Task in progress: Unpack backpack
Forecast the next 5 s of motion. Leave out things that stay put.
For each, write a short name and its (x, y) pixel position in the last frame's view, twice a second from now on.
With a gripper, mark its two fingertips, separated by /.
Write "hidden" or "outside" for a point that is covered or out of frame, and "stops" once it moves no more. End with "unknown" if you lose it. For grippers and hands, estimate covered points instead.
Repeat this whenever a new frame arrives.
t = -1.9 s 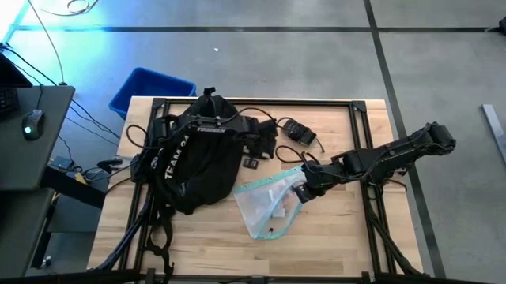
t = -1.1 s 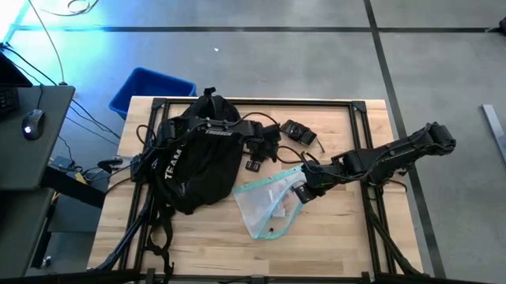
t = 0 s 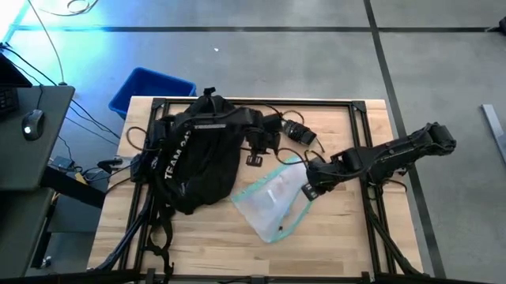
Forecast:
clear mesh pouch with teal trim: (274, 200) (277, 193) (281, 189) (283, 192) (286, 193) (285, 193) (281, 194) (278, 194) (272, 190) (272, 185) (276, 181)
dark pen: (255, 151) (250, 165) (247, 174) hidden hidden hidden hidden hidden hidden hidden hidden
robot's left gripper: (263, 150)/(263, 151) (264, 163)/(264, 163) (255, 177)/(255, 177) (232, 189)/(232, 189) (226, 200)/(226, 200) (222, 208)/(222, 208) (223, 207)/(223, 207) (220, 201)/(220, 201) (224, 202)/(224, 202) (257, 206)/(257, 206) (282, 209)/(282, 209)
robot's right gripper: (314, 190)/(314, 190) (303, 160)/(303, 160) (315, 178)/(316, 171) (322, 196)/(320, 187) (316, 227)/(309, 219) (313, 211)/(307, 205) (313, 213)/(308, 206) (287, 214)/(286, 214) (254, 181)/(254, 181) (253, 170)/(253, 170) (266, 164)/(266, 164)

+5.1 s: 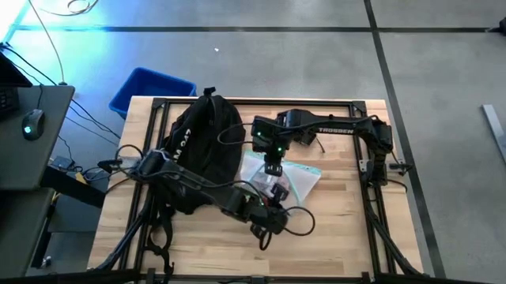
clear mesh pouch with teal trim: (277, 181) (280, 185) (281, 187) (280, 184) (278, 180) (277, 180) (276, 182) (277, 186) (276, 190) (276, 195) (275, 197)
dark pen: hidden (275, 189) hidden (282, 181) (282, 178) (281, 177) (280, 180) (279, 184) (280, 190) (266, 199) (261, 202)
robot's left gripper: (285, 211)/(285, 211) (289, 198)/(289, 198) (295, 186)/(295, 186) (292, 190)/(291, 199) (262, 199)/(264, 205) (234, 182)/(239, 186) (243, 174)/(254, 185) (245, 174)/(253, 185) (247, 185)/(247, 185) (243, 189)/(243, 189) (242, 193)/(242, 193)
robot's right gripper: (266, 166)/(266, 166) (271, 175)/(271, 175) (273, 178)/(273, 178) (271, 176)/(271, 176) (264, 159)/(264, 159) (260, 168)/(260, 168) (259, 174)/(259, 174) (260, 176)/(260, 176) (261, 176)/(261, 176) (265, 174)/(264, 170) (298, 221)/(296, 209)

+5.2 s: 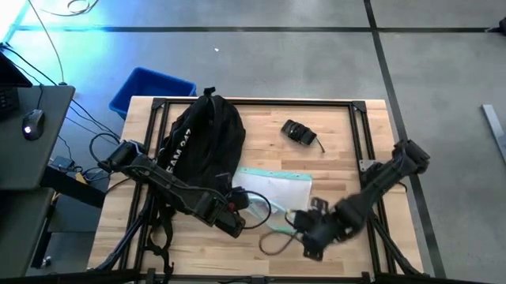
clear mesh pouch with teal trim: (275, 197) (274, 193) (274, 191) (277, 196) (280, 200) (279, 202) (277, 205) (279, 214) (281, 206) (283, 199) (281, 200)
dark pen: (261, 203) hidden hidden hidden hidden hidden hidden (291, 209) (297, 197) (302, 185) (300, 190)
robot's left gripper: (242, 194)/(242, 194) (242, 196)/(242, 196) (241, 198)/(241, 198) (243, 205)/(243, 205) (247, 195)/(247, 195) (247, 196)/(247, 196) (245, 201)/(245, 201) (245, 205)/(245, 205) (252, 200)/(252, 202) (254, 215)/(252, 226) (267, 221)/(265, 233)
robot's right gripper: (302, 236)/(304, 225) (296, 229)/(301, 221) (303, 210)/(306, 207) (303, 206)/(303, 206) (302, 205)/(302, 205) (295, 239)/(300, 224) (302, 224)/(310, 217) (312, 210)/(312, 210) (316, 188)/(316, 188) (312, 184)/(312, 184) (310, 187)/(310, 187)

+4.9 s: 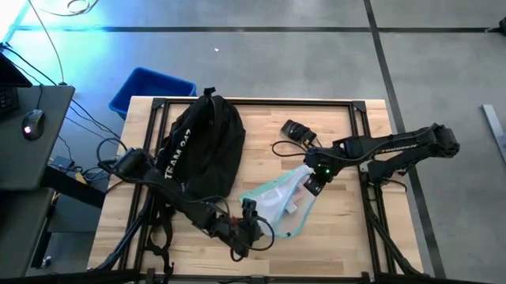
clear mesh pouch with teal trim: (281, 200) (284, 202) (287, 202) (280, 194) (274, 192) stops
dark pen: (300, 189) (300, 191) hidden (284, 176) (298, 175) hidden hidden hidden hidden hidden hidden
robot's left gripper: (266, 220)/(264, 232) (276, 220)/(276, 232) (276, 218)/(276, 218) (263, 207)/(263, 207) (266, 204)/(266, 204) (268, 207)/(268, 207) (264, 203)/(264, 203) (258, 211)/(258, 214) (253, 221)/(250, 233) (261, 227)/(262, 240) (268, 219)/(270, 228)
robot's right gripper: (310, 186)/(310, 186) (310, 187)/(310, 187) (311, 185)/(311, 185) (303, 192)/(303, 184) (291, 217)/(290, 208) (279, 228)/(276, 220) (280, 230)/(280, 230) (276, 224)/(276, 224) (273, 224)/(273, 224) stops

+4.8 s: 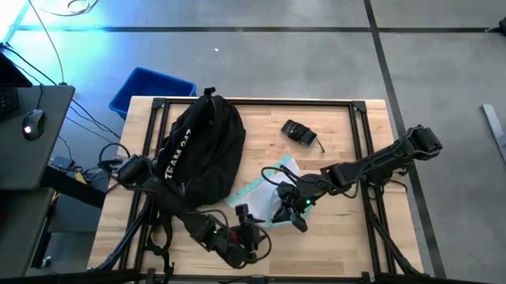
clear mesh pouch with teal trim: (270, 195) (273, 192) (271, 193) (269, 195) (266, 197) (263, 198) (257, 200) stops
robot's left gripper: (266, 222)/(268, 234) (266, 229)/(267, 238) (267, 219)/(268, 231) (275, 218)/(276, 230) (276, 225)/(276, 225) (247, 217)/(247, 217) stops
robot's right gripper: (272, 221)/(272, 221) (273, 222)/(273, 222) (277, 223)/(277, 223) (279, 225)/(279, 225) (284, 234)/(284, 234) (290, 224)/(290, 224) (268, 208)/(268, 208) (261, 223)/(260, 217) (262, 226)/(262, 220) (265, 224)/(264, 219) (268, 231)/(266, 227)

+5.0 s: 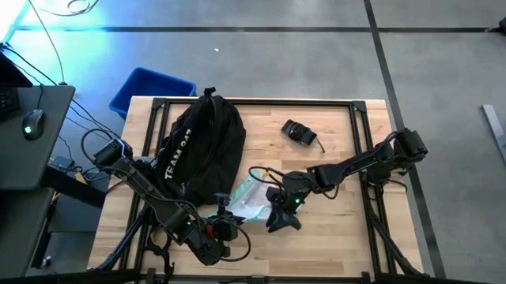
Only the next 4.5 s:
clear mesh pouch with teal trim: (253, 200) (253, 200) (253, 200) (253, 199) (253, 198) (254, 197) (257, 196) (261, 195) (265, 201) (271, 217)
robot's left gripper: (246, 218)/(246, 218) (246, 219)/(246, 219) (246, 218)/(246, 218) (247, 214)/(247, 214) (251, 210)/(251, 210) (242, 203)/(242, 203) (230, 197)/(230, 197) (227, 197)/(227, 197) (228, 199)/(228, 199) (231, 190)/(231, 190)
robot's right gripper: (268, 231)/(266, 227) (267, 223)/(266, 220) (261, 216)/(262, 213) (258, 220)/(257, 214) (256, 215)/(255, 213) (264, 211)/(264, 211) (286, 217)/(286, 217) (313, 215)/(313, 215) (326, 212)/(326, 212) (319, 223)/(318, 218)

